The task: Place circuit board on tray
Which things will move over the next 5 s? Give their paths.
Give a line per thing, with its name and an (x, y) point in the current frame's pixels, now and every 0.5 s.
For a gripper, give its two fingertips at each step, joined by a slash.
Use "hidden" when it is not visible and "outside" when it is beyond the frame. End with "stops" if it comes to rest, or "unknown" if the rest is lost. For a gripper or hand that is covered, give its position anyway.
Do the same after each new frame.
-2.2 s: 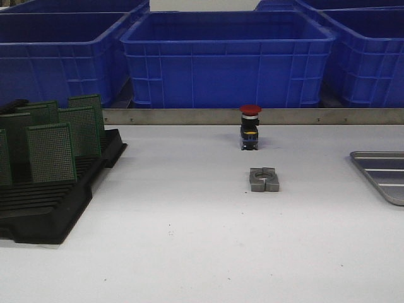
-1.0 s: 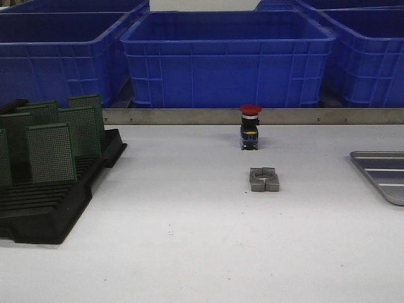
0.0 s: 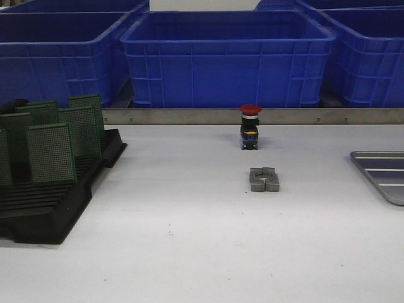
green perforated circuit board: (51, 153) (51, 153) (51, 153) (51, 153) (51, 153) (51, 153) (65, 120) (120, 50) (203, 23) (258, 30) (264, 35)
left gripper: outside outside outside outside (33, 137)/(45, 117) (41, 143)/(46, 130) (55, 113)/(57, 107) (103, 40)/(105, 37) (182, 9)/(184, 7) (237, 16)/(239, 13) (244, 23)/(246, 19)

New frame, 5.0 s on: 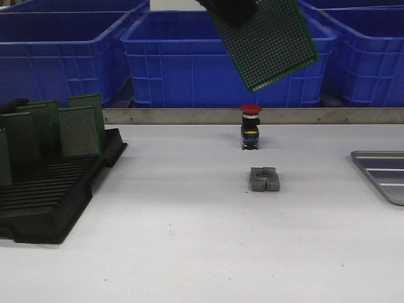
green perforated circuit board: (264, 35) (264, 35) (264, 35) (265, 35) (265, 35) (263, 37) (305, 32) (362, 24) hidden hidden (402, 176)
left gripper: (244, 23)/(246, 19) (244, 23)/(246, 19) (245, 22)/(247, 19) (245, 22)/(247, 18) (246, 22)/(247, 18) (244, 23)/(246, 20) (251, 20)/(247, 18) stops
right gripper: outside outside outside (327, 13)/(333, 22) (266, 43)/(276, 45) (265, 50)/(270, 53) (307, 45)/(311, 48) (364, 38)/(368, 41) outside outside (401, 165)/(403, 174)

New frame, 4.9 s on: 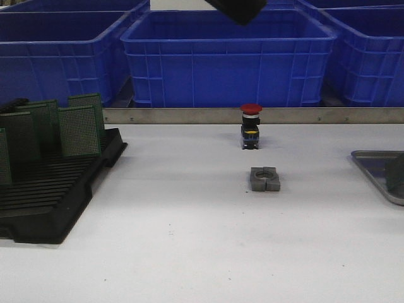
green perforated circuit board: (80, 132) (80, 132) (80, 132) (80, 132) (80, 132) (79, 132) (77, 131) (77, 111) (116, 31) (226, 27) (233, 44)
left gripper: (252, 19)/(245, 20) (252, 19)/(245, 20) (250, 20)/(243, 22) (126, 44)/(136, 24) (69, 87)/(77, 65) (73, 118)/(78, 99) (75, 130)/(77, 122) (77, 105)/(78, 100) (113, 22)/(115, 18) (222, 9)/(223, 6) (231, 28)/(232, 25)
right gripper: (401, 168)/(403, 174) (399, 153)/(403, 177) (401, 137)/(403, 163) (401, 137)/(403, 163) (401, 137)/(403, 163) (400, 136)/(403, 162) (400, 136)/(403, 162) (400, 136)/(403, 162) (399, 136)/(403, 162) (398, 135)/(403, 161) (367, 65)/(379, 89)

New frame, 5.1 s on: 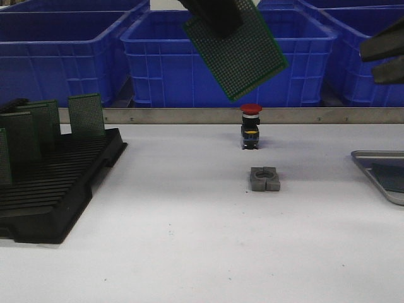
green perforated circuit board: (235, 48) (235, 48) (237, 47) (240, 46) (239, 46) (245, 51) (316, 74) (403, 100) (402, 126) (400, 151) (398, 176)
left gripper: (232, 32)/(234, 28) (232, 32)/(234, 28) (234, 30)/(236, 26) (237, 28)/(239, 25) (236, 29)/(238, 26) (244, 29)/(234, 28) (247, 29)/(231, 30) stops
right gripper: (361, 51)/(374, 75) (325, 16)/(332, 31) (285, 26)/(291, 37) (261, 57)/(268, 62) (254, 69)/(260, 73) (258, 73)/(262, 76) outside outside outside outside (397, 155)/(403, 177)

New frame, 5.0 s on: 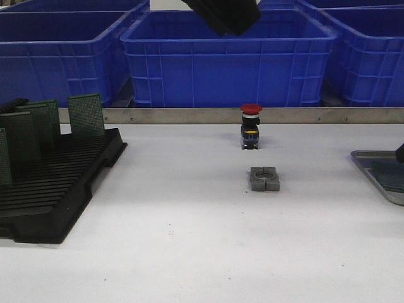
right gripper: (397, 155)/(403, 177) (380, 119)/(397, 137) (363, 84)/(389, 97) (345, 49)/(382, 57) (372, 10)/(403, 16) outside outside outside outside outside outside

